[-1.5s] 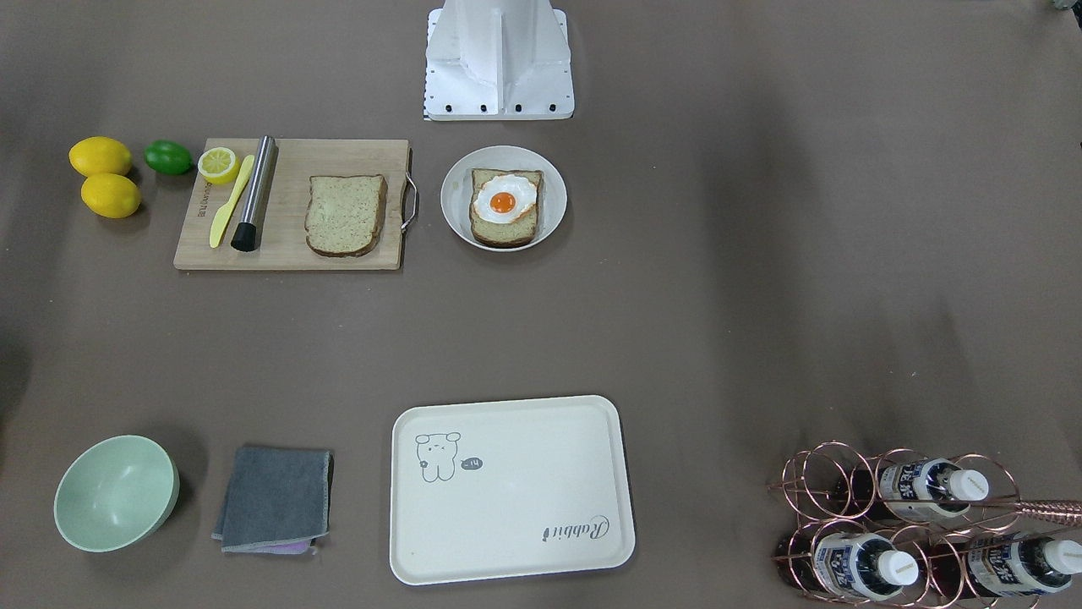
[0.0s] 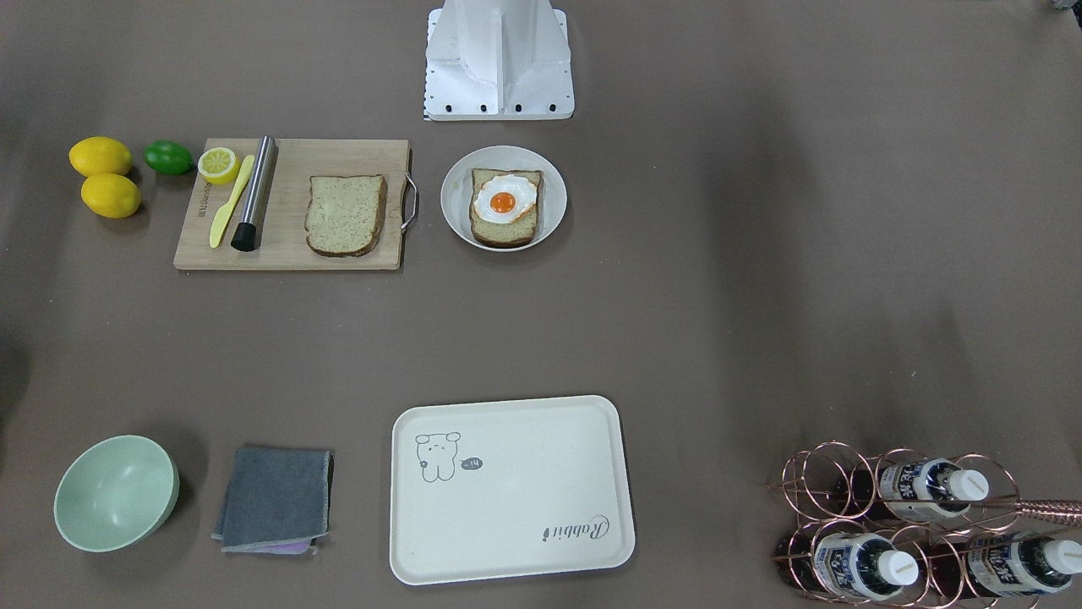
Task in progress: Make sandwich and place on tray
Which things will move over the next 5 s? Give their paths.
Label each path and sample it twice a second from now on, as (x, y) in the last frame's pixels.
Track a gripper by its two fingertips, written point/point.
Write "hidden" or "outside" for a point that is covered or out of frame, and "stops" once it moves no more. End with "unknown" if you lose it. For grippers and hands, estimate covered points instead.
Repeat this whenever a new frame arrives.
robot's left gripper: outside outside outside outside outside outside outside (1045, 247)/(981, 231) (883, 244)/(829, 224) (743, 232)/(693, 211) (700, 222)/(650, 200)
robot's right gripper: outside outside outside outside outside outside outside (11, 238)/outside (165, 249)/(104, 260) (277, 213)/(221, 226) (312, 222)/(258, 231)

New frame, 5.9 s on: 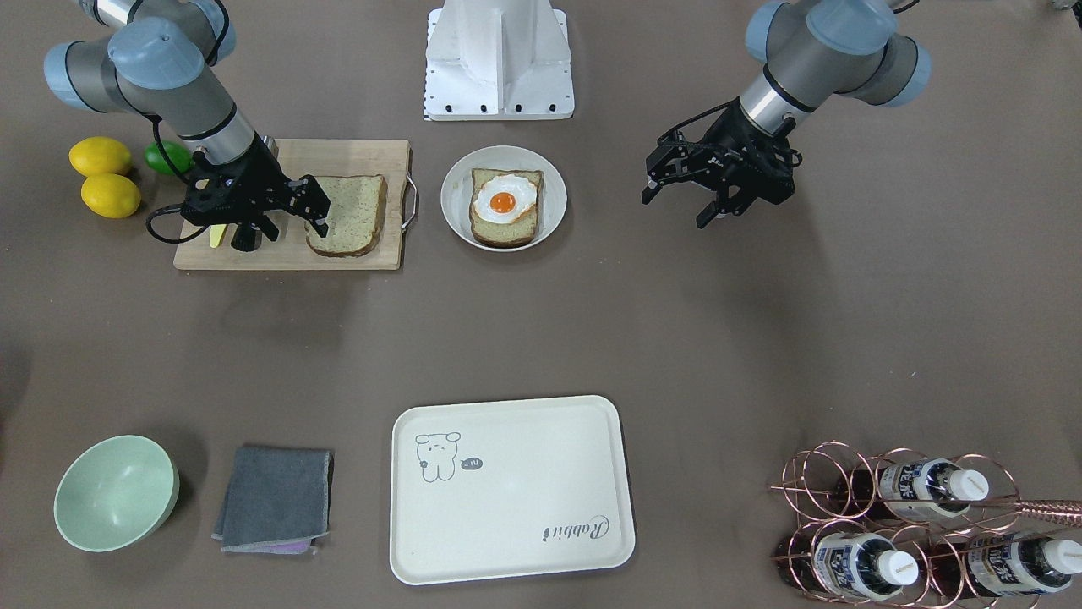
plain bread slice: (345, 215) (346, 213) (348, 210) (360, 205) (377, 198) (394, 191) (427, 187) (465, 184) (503, 182) stops
robot's right gripper: (324, 235)/(277, 239) (324, 234)/(301, 237) (325, 230)/(308, 232) (319, 232)/(313, 233) (315, 223)/(309, 224) (348, 206)/(343, 207) (439, 189)/(435, 190) (482, 178)/(478, 178) (490, 187)/(486, 188) (485, 199)/(481, 200) (485, 206)/(473, 208)

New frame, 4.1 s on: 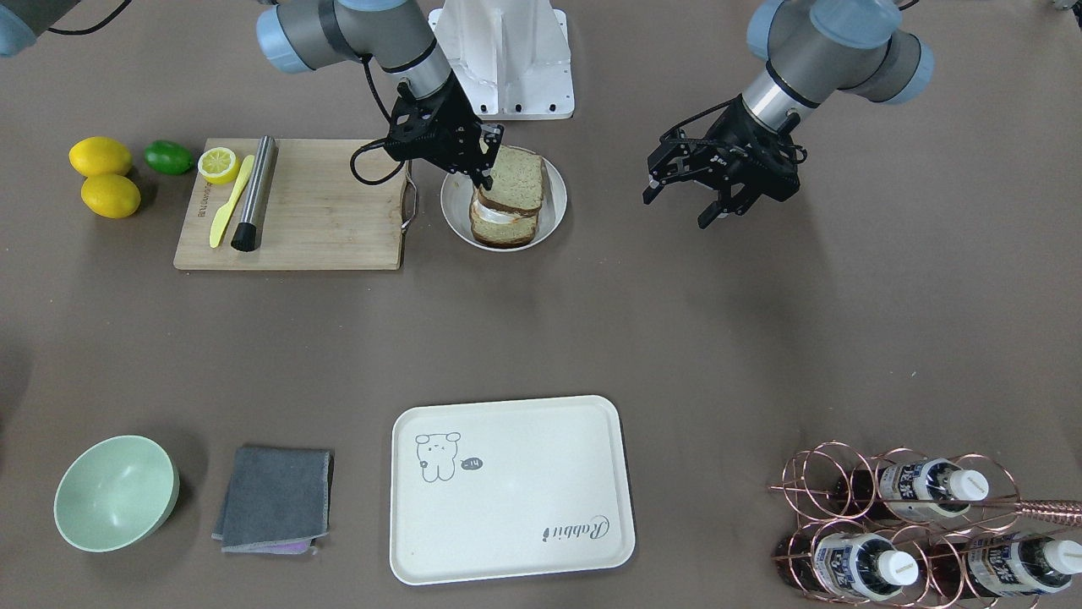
robot's left gripper: (699, 224)/(648, 201) (695, 223)/(645, 200) (694, 223)/(643, 199) (690, 221)/(639, 198) (667, 218)/(616, 196) (633, 214)/(581, 193) (612, 211)/(558, 192) (605, 212)/(553, 195) (596, 216)/(554, 202) (579, 209)/(557, 201) (574, 202)/(551, 193)
robot's right gripper: (489, 189)/(485, 190) (484, 200)/(480, 201) (490, 206)/(466, 210) (477, 221)/(423, 227) (383, 266)/(321, 272) (193, 293)/(122, 303) outside outside outside stops

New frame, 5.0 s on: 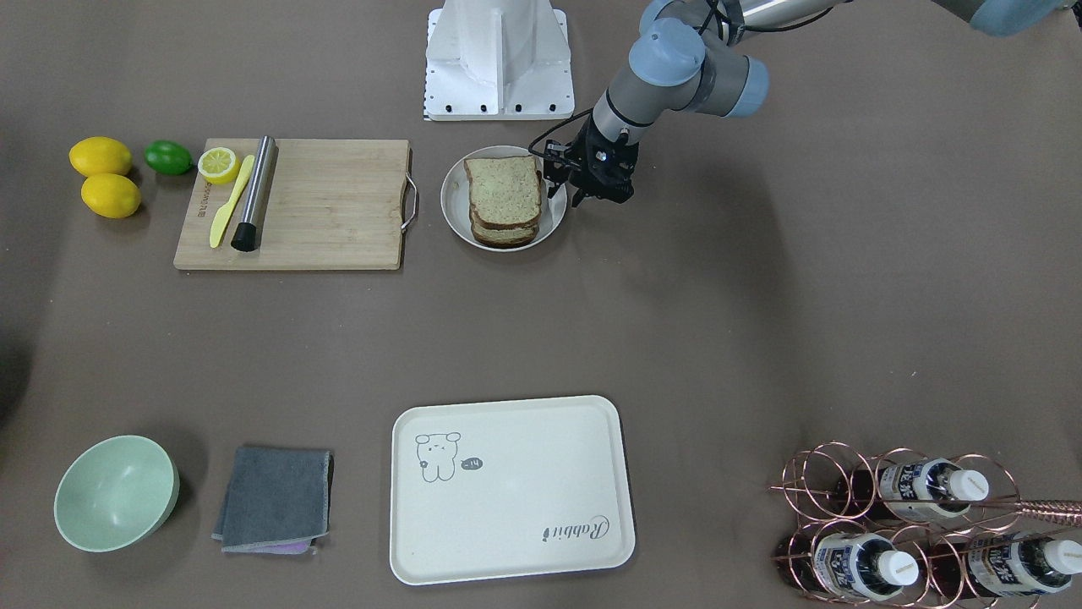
plain bread slice: (504, 191) (502, 181) (500, 172) (500, 166) (518, 222) (536, 278) (531, 365) (518, 432) (482, 446) (476, 454) (476, 460)
round white plate: (504, 198) (503, 196) (501, 193) (502, 196) (523, 257) (543, 318) (542, 408) (532, 478) (500, 496) stops
bread slice with egg topping: (506, 208) (504, 204) (502, 200) (502, 201) (521, 261) (539, 322) (537, 412) (527, 483) (495, 499) stops
fried egg: hidden hidden hidden (502, 187) (521, 246) (539, 305) (536, 395) (525, 464) (492, 479) stops
robot's left gripper: (574, 202)/(552, 193) (567, 196)/(549, 189) (563, 194)/(552, 189) (562, 199)/(559, 198) (580, 226)/(578, 225) (615, 317)/(612, 316) (636, 420)/(633, 420) (606, 466)/(604, 466) (568, 472)/(565, 472) (607, 493)/(567, 492) (675, 458)/(609, 454)

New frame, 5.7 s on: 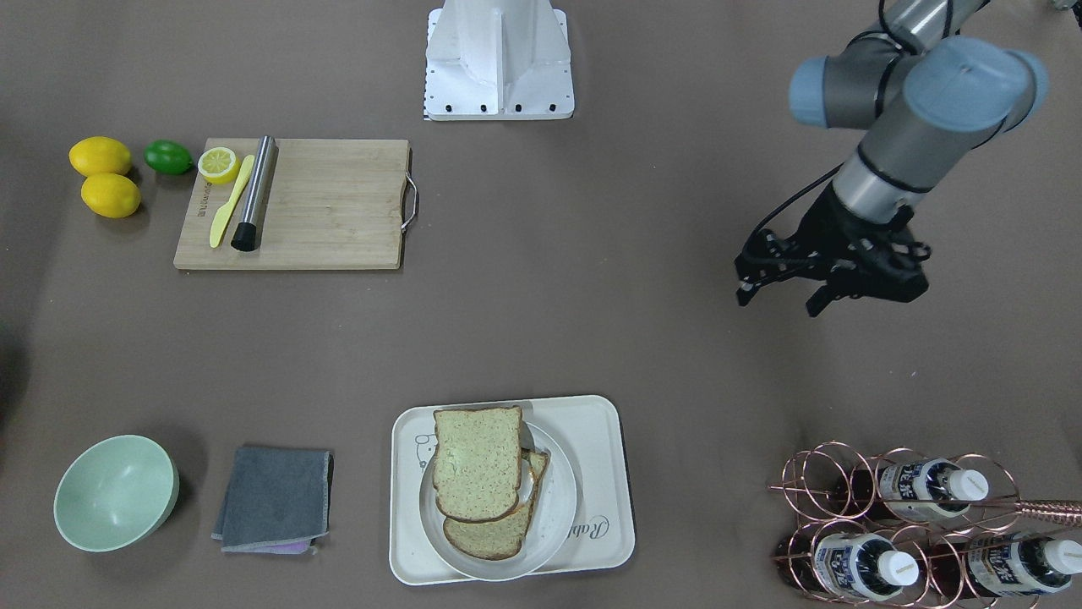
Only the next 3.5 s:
robot's left gripper: (806, 313)/(743, 303) (1023, 268)/(952, 249) outside outside outside outside outside outside

